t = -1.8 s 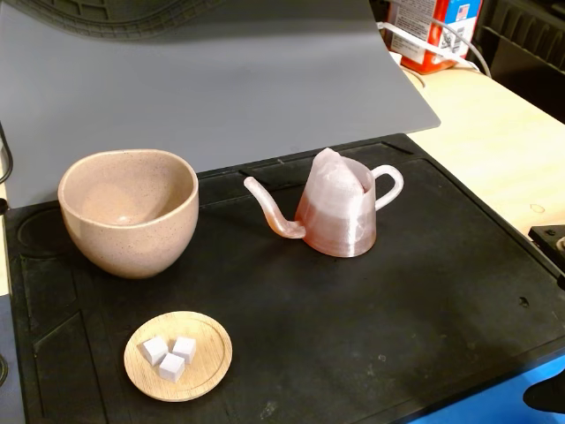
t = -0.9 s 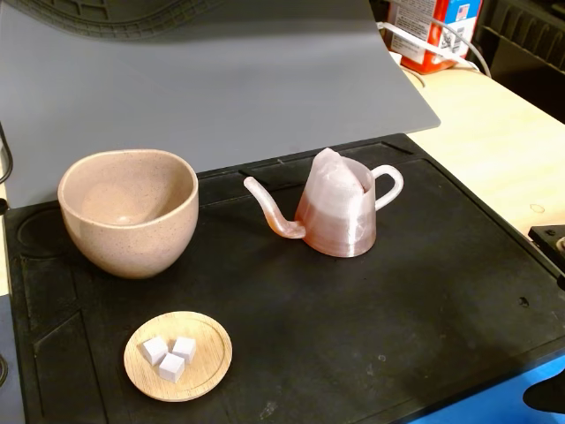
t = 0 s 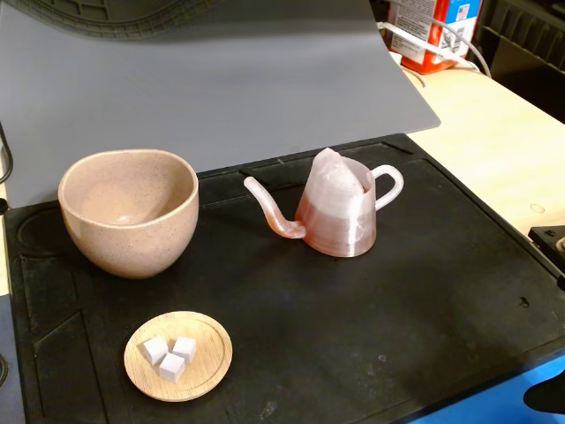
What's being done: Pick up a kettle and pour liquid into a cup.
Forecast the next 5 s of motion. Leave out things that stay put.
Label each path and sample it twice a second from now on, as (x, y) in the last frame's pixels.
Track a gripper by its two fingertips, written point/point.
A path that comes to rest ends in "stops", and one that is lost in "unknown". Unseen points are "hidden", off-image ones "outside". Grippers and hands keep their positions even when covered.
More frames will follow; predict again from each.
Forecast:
translucent pink kettle: (334, 207) (334, 207) (334, 207) (334, 207) (334, 207) (332, 205) (331, 202) (330, 201) (326, 201) (321, 201) (315, 184)
gripper: outside (479, 254)/(479, 254) (452, 181)/(437, 182) (415, 156)/(397, 163) (388, 173)/(371, 183) (385, 156)/(368, 165) (380, 140)/(364, 151) (375, 150)/(359, 161) (370, 146)/(354, 156) (368, 140)/(364, 143) (366, 127)/(363, 129)

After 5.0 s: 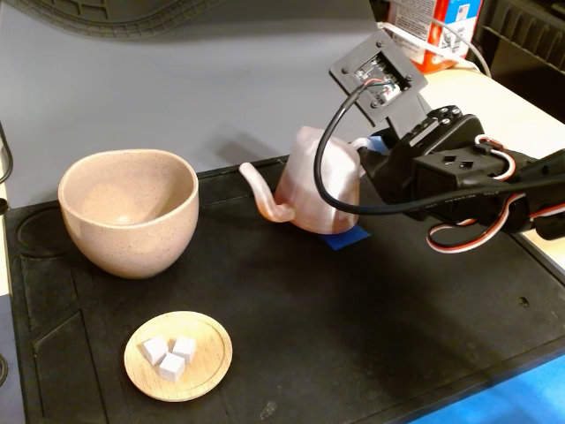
translucent pink kettle: (315, 184) (275, 146) (267, 107) (264, 109) (261, 117) (253, 105) (245, 93) (239, 84) stops
gripper: (366, 127)/(363, 129) (326, 92)/(322, 94) (316, 38)/(312, 40) (295, 40)/(292, 43) (291, 20)/(288, 24) (263, 21)/(261, 25) outside outside outside outside (277, 11)/(274, 13)

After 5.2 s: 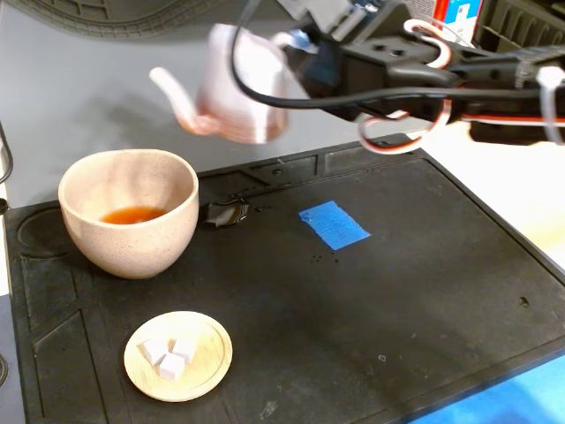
translucent pink kettle: (238, 87) (319, 142) (332, 177) (329, 190) (330, 201) (331, 202) (331, 210) (328, 210) (328, 209) (324, 209) (320, 209)
gripper: (294, 33)/(291, 35) (377, 80)/(374, 83) (379, 115)/(376, 117) (367, 112)/(365, 114) (371, 134)/(368, 136) (371, 134)/(368, 136) (370, 142)/(368, 145) (369, 139)/(367, 142) (367, 139)/(351, 155) (369, 147)/(353, 163) (360, 156)/(344, 172)

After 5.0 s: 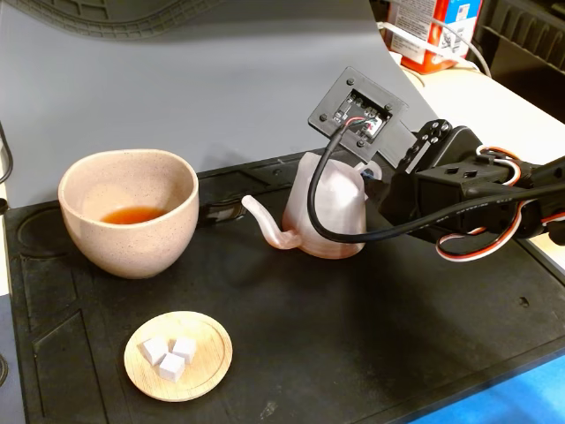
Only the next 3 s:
gripper: (360, 156)/(344, 172) (364, 174)/(348, 190) (412, 179)/(394, 198) (497, 94)/(497, 94) (491, 213)/(491, 213) (524, 368)/(523, 368) (552, 418)/(551, 418)

